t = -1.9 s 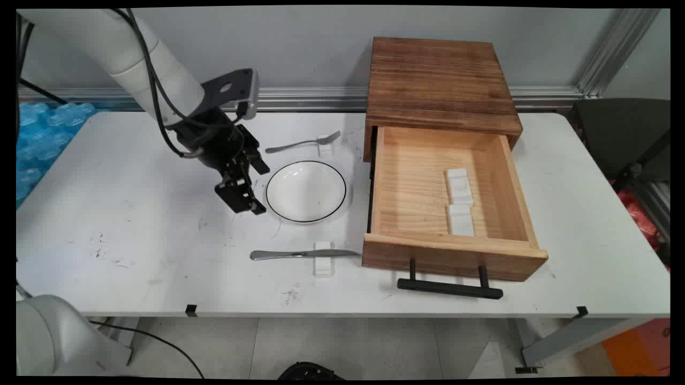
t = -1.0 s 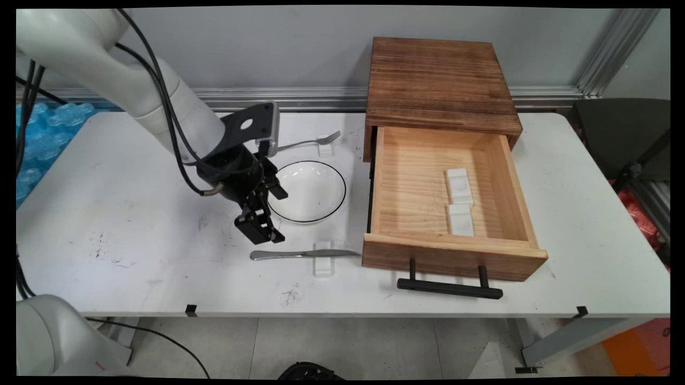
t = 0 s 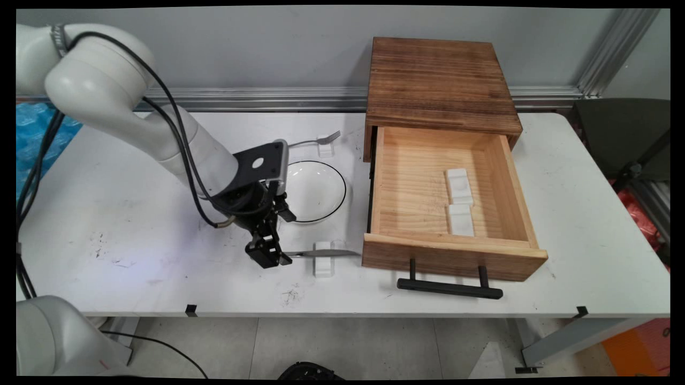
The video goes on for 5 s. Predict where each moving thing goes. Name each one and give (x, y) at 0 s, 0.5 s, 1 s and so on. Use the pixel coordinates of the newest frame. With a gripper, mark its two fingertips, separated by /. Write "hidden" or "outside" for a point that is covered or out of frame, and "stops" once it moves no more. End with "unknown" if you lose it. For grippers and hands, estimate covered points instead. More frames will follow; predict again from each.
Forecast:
silver table knife: (305, 253) (305, 253) (305, 253) (305, 253) (305, 253) (305, 253) (305, 253) (302, 250) (294, 246) (283, 225) (287, 203)
black robot gripper: (289, 262)/(293, 219) (293, 265)/(298, 223) (296, 268)/(301, 227) (296, 269)/(300, 228) (296, 269)/(300, 228) (299, 267)/(302, 232) (301, 258)/(303, 245) (299, 254)/(300, 248) (290, 250)/(293, 243) (279, 229)/(281, 223) (283, 208)/(285, 201)

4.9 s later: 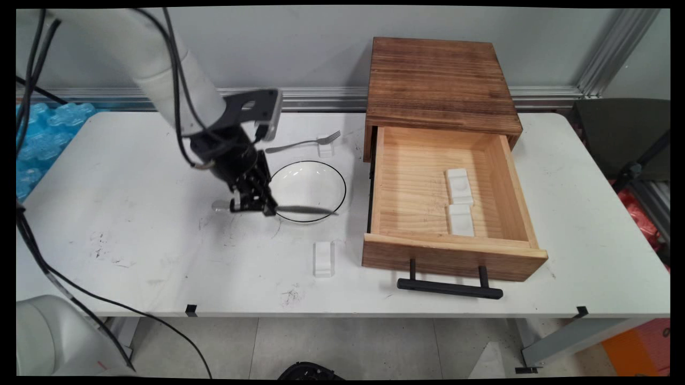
silver table knife: (276, 209) (317, 189) (359, 169) (408, 170) (433, 177) (446, 188) (451, 195) (455, 201) (452, 207) (452, 211) (452, 214)
black robot gripper: (272, 213)/(274, 206) (313, 194)/(314, 187) (353, 174)/(354, 167) (402, 175)/(402, 168) (427, 183)/(427, 176) (440, 194)/(440, 187) (445, 201)/(445, 194) (449, 208)/(449, 200) (445, 214)/(445, 206) (445, 217)/(445, 210) (444, 220)/(444, 213)

